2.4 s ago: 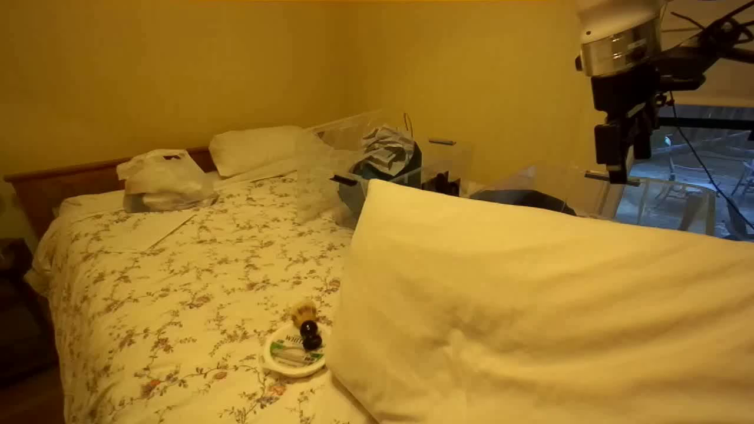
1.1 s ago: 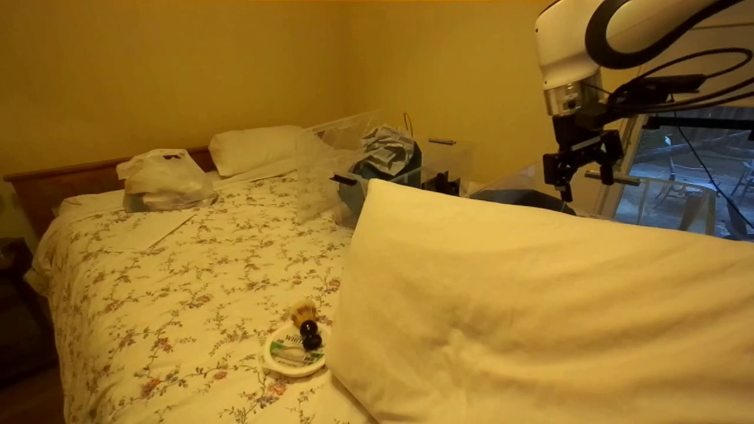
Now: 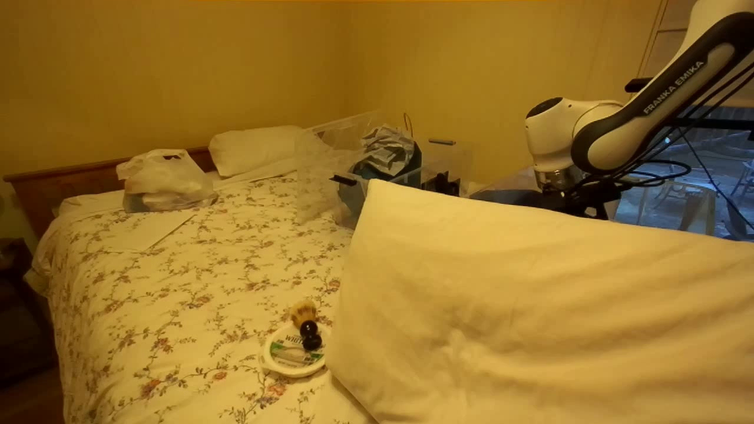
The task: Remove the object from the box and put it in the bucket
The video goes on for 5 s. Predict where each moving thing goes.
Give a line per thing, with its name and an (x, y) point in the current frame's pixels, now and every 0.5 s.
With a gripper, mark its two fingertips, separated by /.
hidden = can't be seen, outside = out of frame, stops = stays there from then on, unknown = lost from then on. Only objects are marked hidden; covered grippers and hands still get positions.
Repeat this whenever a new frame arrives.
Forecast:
gripper: (592, 237)/(553, 246) (583, 237)/(544, 244) (562, 247)/(526, 249) (557, 253)/(524, 256) (552, 254)/(524, 258) (545, 264)/(524, 266) (551, 263)/(522, 265) (556, 260)/(525, 265) (555, 259)/(532, 265) (558, 250)/(542, 254) (563, 242)/(557, 243)

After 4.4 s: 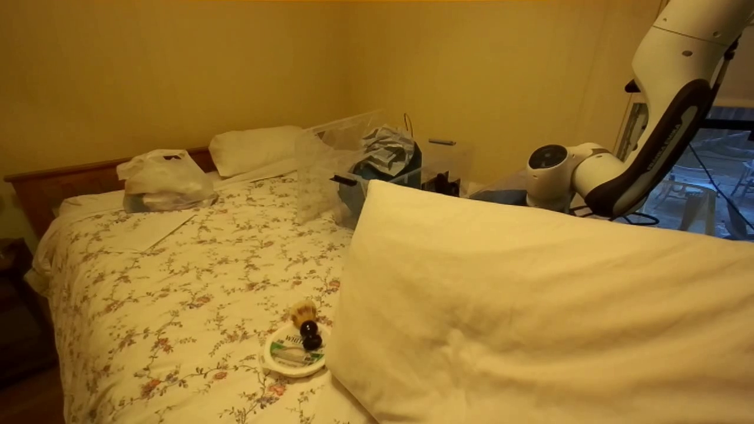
gripper: (554, 253)/(539, 257) (561, 243)/(554, 244) (575, 240)/(569, 241) (576, 236)/(575, 236) (585, 211)/(584, 211) (577, 195)/(576, 195) (576, 194)/(575, 194) (572, 194)/(571, 194) (562, 194)/(561, 194) (564, 199)/(563, 199) (559, 206)/(558, 206)

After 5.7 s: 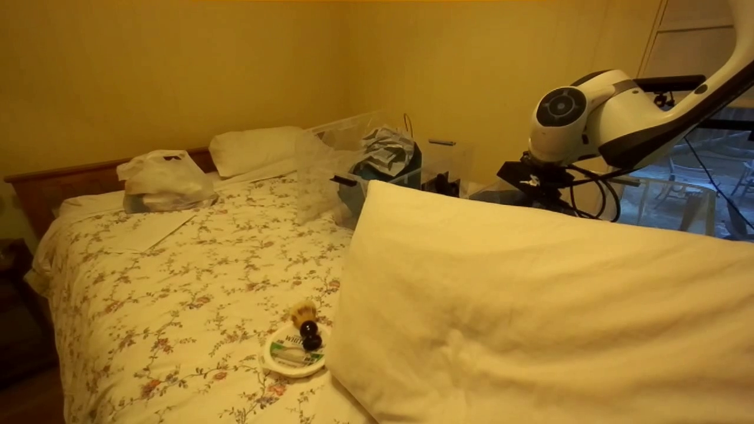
gripper: (542, 181)/(542, 180) (541, 197)/(541, 197) (548, 201)/(547, 201) (558, 203)/(557, 202) (551, 212)/(548, 210) (560, 212)/(539, 203) (564, 180)/(526, 171) (568, 141)/(527, 133) (589, 134)/(548, 124) (651, 147)/(613, 149) (685, 142)/(653, 153)

